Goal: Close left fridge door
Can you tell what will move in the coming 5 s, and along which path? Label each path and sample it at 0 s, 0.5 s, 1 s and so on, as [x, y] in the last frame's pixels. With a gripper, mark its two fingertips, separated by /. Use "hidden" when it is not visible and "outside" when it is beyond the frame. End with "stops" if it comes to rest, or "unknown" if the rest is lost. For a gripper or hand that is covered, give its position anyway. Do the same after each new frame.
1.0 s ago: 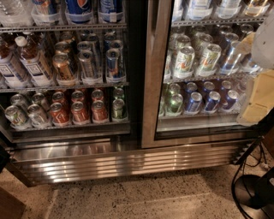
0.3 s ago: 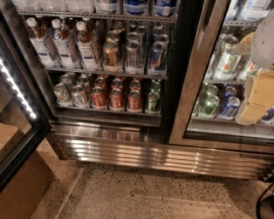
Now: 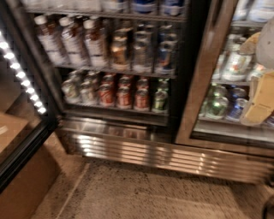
robot gripper with yellow padded fingers: [241, 50]/[248, 123] [237, 50]/[244, 123] stops

